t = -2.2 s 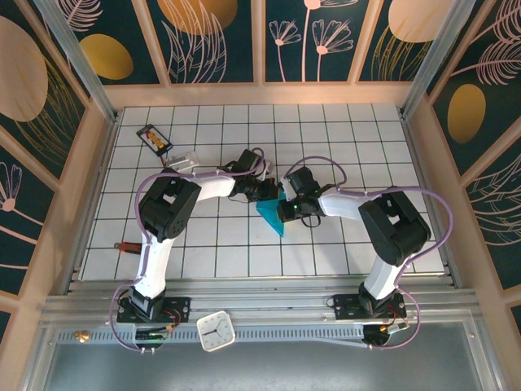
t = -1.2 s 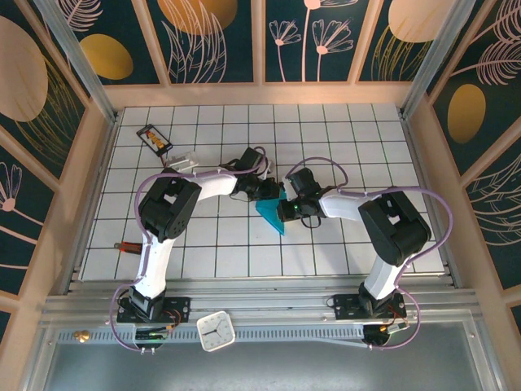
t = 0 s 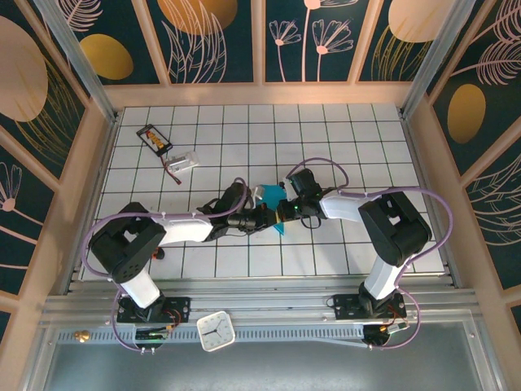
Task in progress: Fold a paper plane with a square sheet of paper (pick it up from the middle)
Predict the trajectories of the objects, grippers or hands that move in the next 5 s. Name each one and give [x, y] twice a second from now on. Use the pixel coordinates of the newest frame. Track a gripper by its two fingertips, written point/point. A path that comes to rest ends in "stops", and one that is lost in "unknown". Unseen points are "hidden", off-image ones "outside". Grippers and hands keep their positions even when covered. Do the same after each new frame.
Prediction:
robot's left gripper: [278, 221]/[278, 221] [281, 227]/[282, 227] [280, 233]/[281, 233] [281, 235]/[281, 235] [284, 238]/[284, 238] [281, 244]/[281, 244] [273, 213]/[273, 213] [272, 209]/[272, 209] [266, 211]/[266, 211] stops
robot's right gripper: [280, 214]/[280, 214] [280, 214]/[280, 214] [280, 214]/[280, 214] [280, 214]/[280, 214] [280, 214]/[280, 214] [280, 214]/[281, 214] [280, 214]/[280, 214] [280, 213]/[281, 213] [280, 213]/[281, 213] [281, 213]/[283, 212] [269, 215]/[271, 214]

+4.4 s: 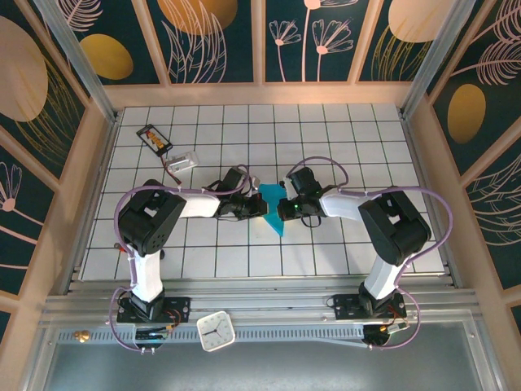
robot's right gripper: [280, 213]/[281, 213] [276, 209]/[280, 208] [268, 227]/[269, 227] [274, 229]/[274, 229] [274, 230]/[275, 230] [277, 235]/[277, 235] [281, 237]/[281, 237] [276, 226]/[276, 226] [278, 226]/[279, 226] [271, 226]/[271, 226] [274, 229]/[275, 229]

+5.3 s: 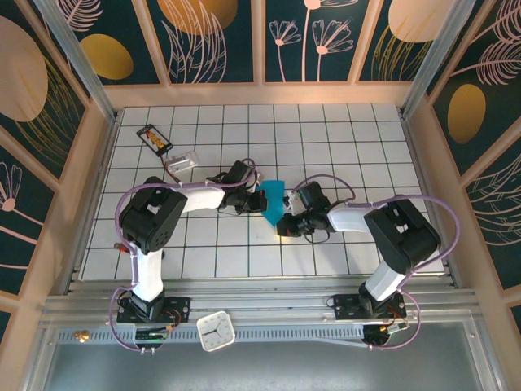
blue folded paper: [271, 201] [271, 201] [271, 201] [270, 200] [270, 200] [270, 200] [269, 199] [265, 192] [263, 189] [268, 200] [269, 200]
robot's left gripper: [263, 208]/[264, 208] [263, 207]/[264, 207] [263, 207]/[264, 207] [262, 204]/[268, 203] [271, 212]/[271, 212] [276, 221]/[276, 221] [274, 223]/[275, 223] [267, 207]/[267, 207] [265, 208]/[266, 208] [271, 224]/[272, 224] [272, 218]/[272, 218]
robot's right gripper: [277, 233]/[278, 233] [277, 231]/[277, 231] [277, 232]/[277, 232] [279, 232]/[279, 232] [279, 232]/[279, 232] [279, 232]/[279, 232] [279, 232]/[279, 232] [279, 232]/[280, 232] [281, 223]/[281, 223] [285, 219]/[285, 219] [277, 227]/[277, 227]

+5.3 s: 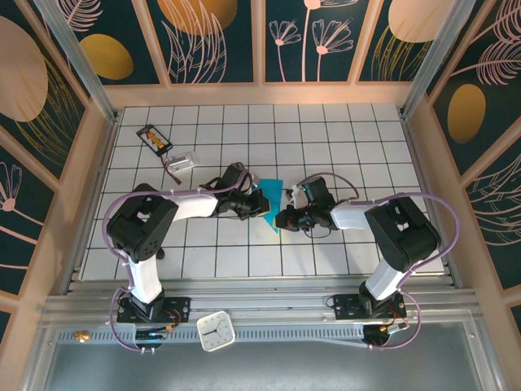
robot's left gripper: [269, 210]/[269, 210] [269, 206]/[269, 206] [269, 216]/[269, 216] [272, 218]/[273, 217] [269, 215]/[269, 214] [264, 210]/[264, 209] [257, 199]/[257, 199] [257, 203]/[257, 203] [263, 210]/[264, 210] [253, 196]/[253, 196] [245, 204]/[251, 200]
robot's right gripper: [274, 225]/[274, 225] [274, 227]/[274, 227] [274, 227]/[274, 227] [274, 227]/[275, 227] [275, 228]/[275, 228] [275, 228]/[275, 228] [275, 228]/[275, 228] [275, 228]/[275, 228] [275, 228]/[275, 228] [275, 228]/[275, 228] [283, 232]/[284, 232]

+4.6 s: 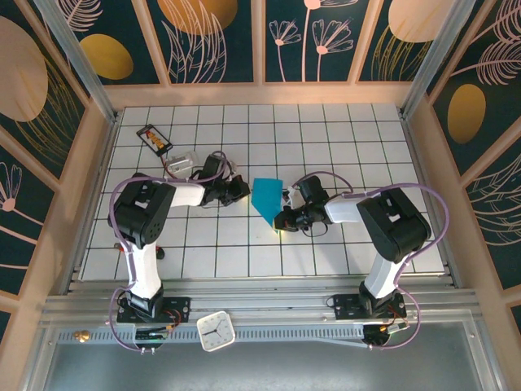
blue folded paper: [269, 200] [271, 202] [274, 204] [277, 206] stops
robot's left gripper: [249, 193]/[250, 192] [249, 207]/[255, 203] [256, 209]/[263, 204] [258, 207]/[265, 202] [260, 208]/[267, 204] [259, 209]/[267, 205] [260, 205]/[268, 200] [258, 207]/[267, 202] [261, 209]/[270, 205] [267, 204]/[271, 202] [265, 207]/[265, 207]
robot's right gripper: [275, 228]/[276, 228] [280, 225]/[280, 225] [281, 213]/[282, 213] stops

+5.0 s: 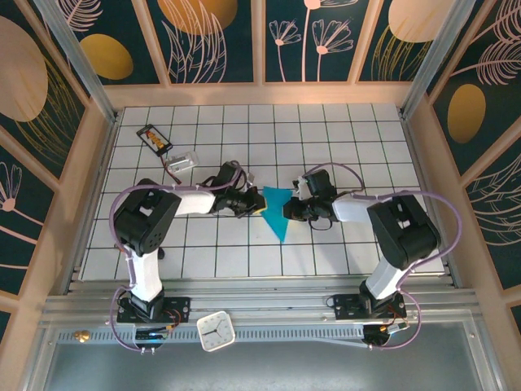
blue folded paper: [276, 209] [270, 213] [268, 209] [266, 207] [266, 207] [266, 209] [267, 211] [274, 214] [278, 216] [278, 219] [277, 221]
robot's left gripper: [265, 207]/[266, 207] [259, 210]/[259, 210] [259, 209]/[259, 209] [259, 210]/[259, 210] [259, 210]/[260, 210] [260, 210]/[260, 210] [261, 211]/[261, 211] [255, 200]/[262, 192] [259, 200]/[262, 197] [267, 210]/[267, 210] [262, 222]/[262, 222]
robot's right gripper: [283, 213]/[285, 214] [263, 222]/[272, 218] [265, 224]/[274, 221] [269, 221]/[275, 218] [270, 220]/[279, 217] [271, 220]/[278, 217] [274, 219]/[274, 218] [283, 223]/[284, 223] [285, 226]/[285, 226] stops

